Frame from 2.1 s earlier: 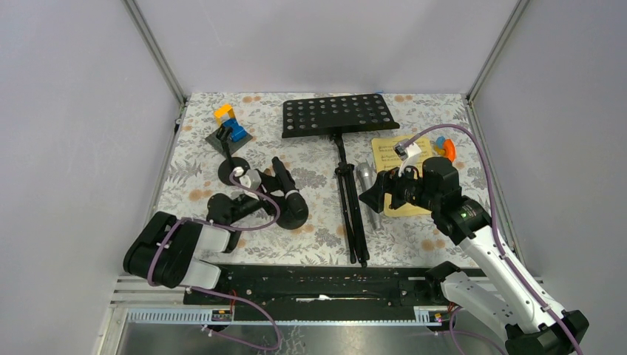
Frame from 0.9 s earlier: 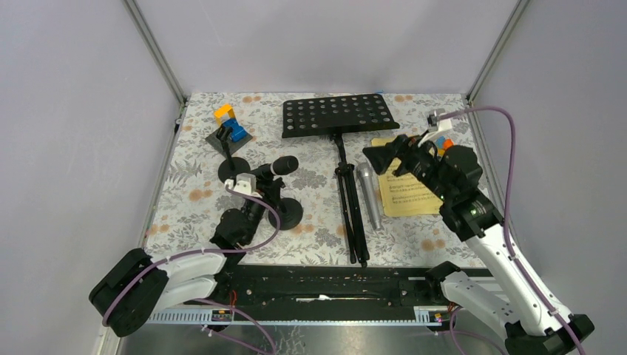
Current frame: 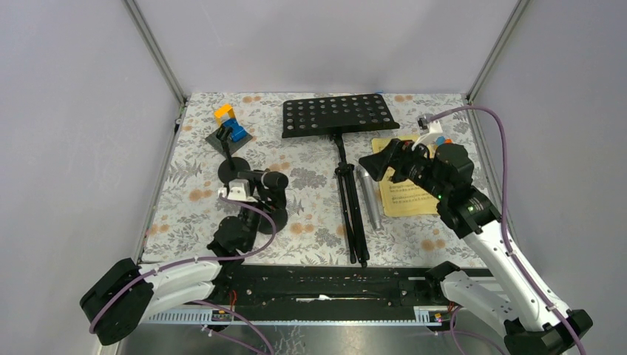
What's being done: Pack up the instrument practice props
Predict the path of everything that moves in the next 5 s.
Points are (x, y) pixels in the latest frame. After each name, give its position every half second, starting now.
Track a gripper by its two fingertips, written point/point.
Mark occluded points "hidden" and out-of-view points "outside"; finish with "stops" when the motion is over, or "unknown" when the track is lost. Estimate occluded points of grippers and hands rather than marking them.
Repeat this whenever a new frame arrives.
black microphone: (264, 179) (270, 171) (272, 169) (272, 170) (273, 170) (274, 170) (281, 167) (285, 171) stops
black round-base microphone stand: (269, 206) (267, 200) (265, 192) (265, 192) (265, 192) (266, 192) (274, 197) (282, 203) stops
robot's left gripper: (256, 178)/(283, 179) (249, 171)/(274, 176) (254, 170)/(272, 176) (255, 173)/(272, 178) (256, 169)/(274, 177) (264, 164)/(274, 169) (272, 165)/(277, 169) (277, 175)/(282, 177) stops
robot's right gripper: (360, 159)/(380, 156) (361, 171)/(380, 166) (360, 174)/(379, 168) (360, 177)/(378, 171) (360, 181)/(378, 174) (360, 183)/(378, 177) (357, 180)/(373, 176) (313, 177)/(324, 182) (292, 160)/(302, 174) (284, 159)/(291, 174) (284, 161)/(287, 168)

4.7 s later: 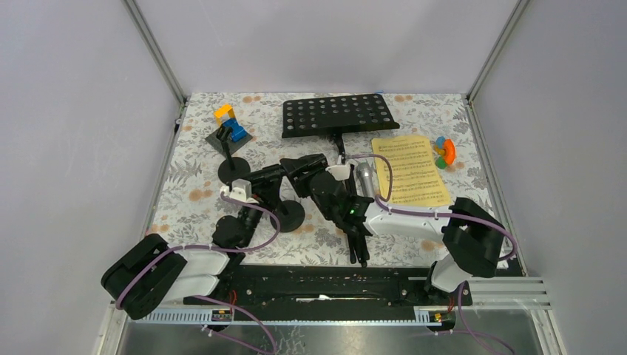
black microphone: (285, 170) (288, 172) (331, 163) (388, 149) (395, 172) (388, 186) stops
black round-base microphone stand: (281, 204) (283, 208) (282, 207) (280, 203) (276, 207) (276, 209) (276, 209) (277, 208) (282, 206) (295, 181) (294, 166)
robot's left gripper: (274, 176)/(280, 178) (277, 178)/(283, 180) (286, 182)/(291, 185) (271, 175)/(278, 177) (270, 182)/(276, 184) (269, 183)/(275, 185) (269, 183)/(276, 185) (270, 183)/(277, 184) (278, 181)/(284, 183) (300, 155)/(306, 158) (296, 137)/(301, 140)
robot's right gripper: (282, 159)/(287, 170) (289, 162)/(293, 170) (322, 163)/(325, 170) (392, 142)/(402, 147) (382, 158)/(394, 154) (381, 182)/(391, 178) (378, 184)/(388, 180) (376, 181)/(388, 177) (377, 176)/(391, 172) (382, 168)/(401, 166) (380, 176)/(400, 173)

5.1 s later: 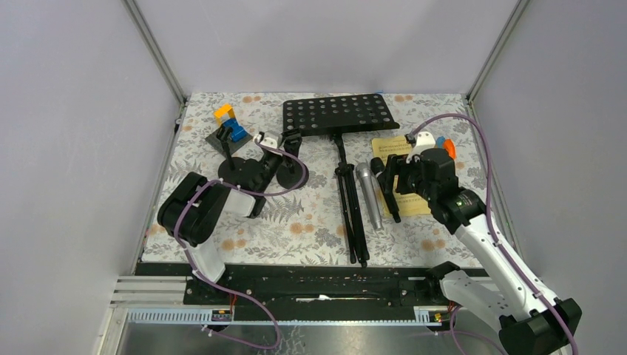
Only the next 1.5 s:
robot's left gripper: (288, 132)/(301, 138) (278, 132)/(304, 138) (266, 156)/(292, 153) (239, 178)/(267, 175)
robot's right gripper: (379, 176)/(400, 173) (377, 177)/(399, 175) (377, 178)/(404, 181) (388, 176)/(416, 178)

